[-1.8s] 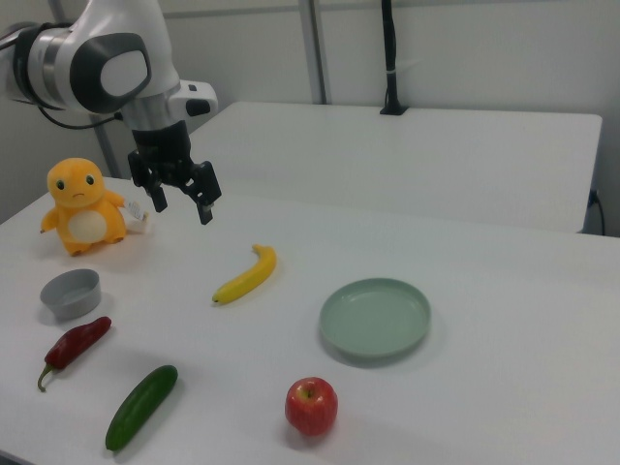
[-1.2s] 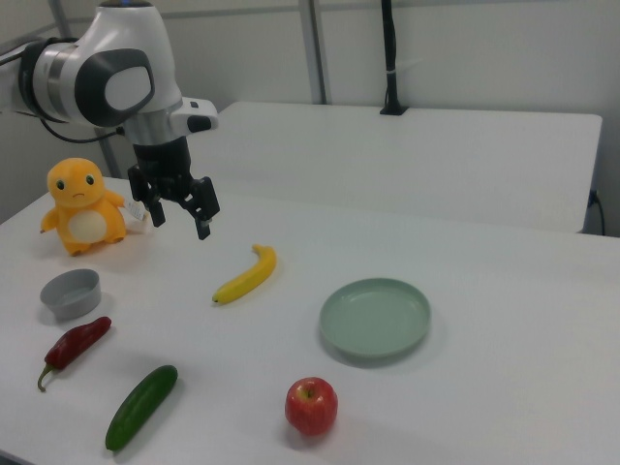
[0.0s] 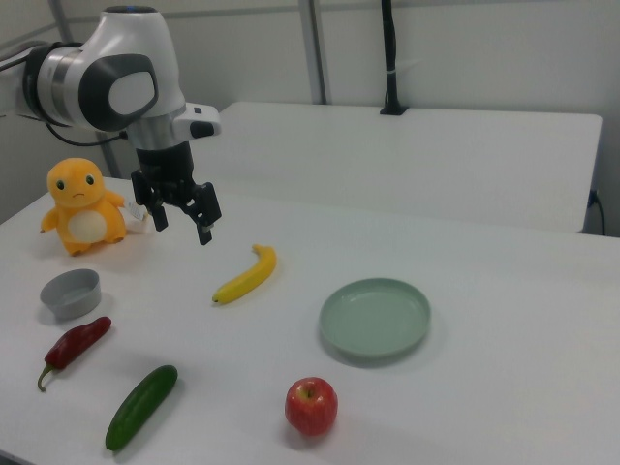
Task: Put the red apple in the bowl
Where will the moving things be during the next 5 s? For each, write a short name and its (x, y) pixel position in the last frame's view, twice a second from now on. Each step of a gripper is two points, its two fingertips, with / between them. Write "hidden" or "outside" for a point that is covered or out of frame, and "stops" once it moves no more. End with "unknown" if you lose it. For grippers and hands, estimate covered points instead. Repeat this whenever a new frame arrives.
red apple: (311, 406) (311, 406) (311, 406) (311, 406) (310, 405) (309, 405) (313, 384) (307, 352) (223, 302) (140, 251) (104, 256)
gripper: (204, 242)/(164, 230) (221, 245)/(182, 230) (260, 268)/(223, 247) (322, 361)/(283, 334) (339, 391)/(298, 366) (333, 412)/(292, 390) (330, 410)/(297, 393) (332, 350)/(303, 333) (259, 280)/(239, 262) (151, 255)/(135, 238) (79, 260)/(63, 246)

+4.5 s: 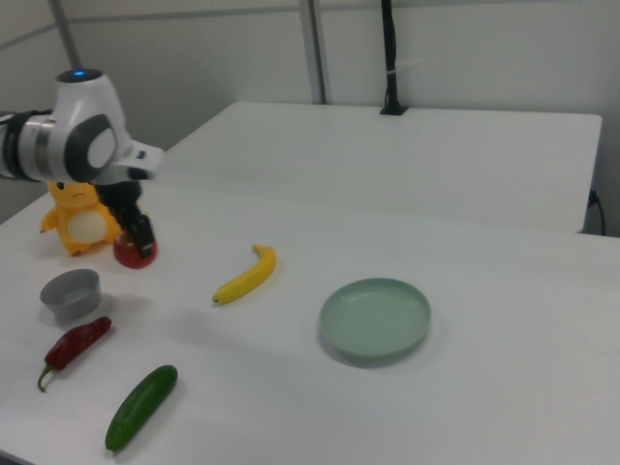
red apple: (135, 248) (101, 256) (70, 265) (75, 276) (78, 285) stops
gripper: (145, 254)/(129, 238) (76, 260)/(60, 247) (82, 270)/(65, 257) (90, 277)/(66, 262) (95, 255)/(72, 239) (137, 247)/(111, 238) (210, 256)/(178, 250) (221, 251)/(188, 235) (224, 253)/(190, 237) (223, 255)/(188, 240) (217, 255)/(182, 241)

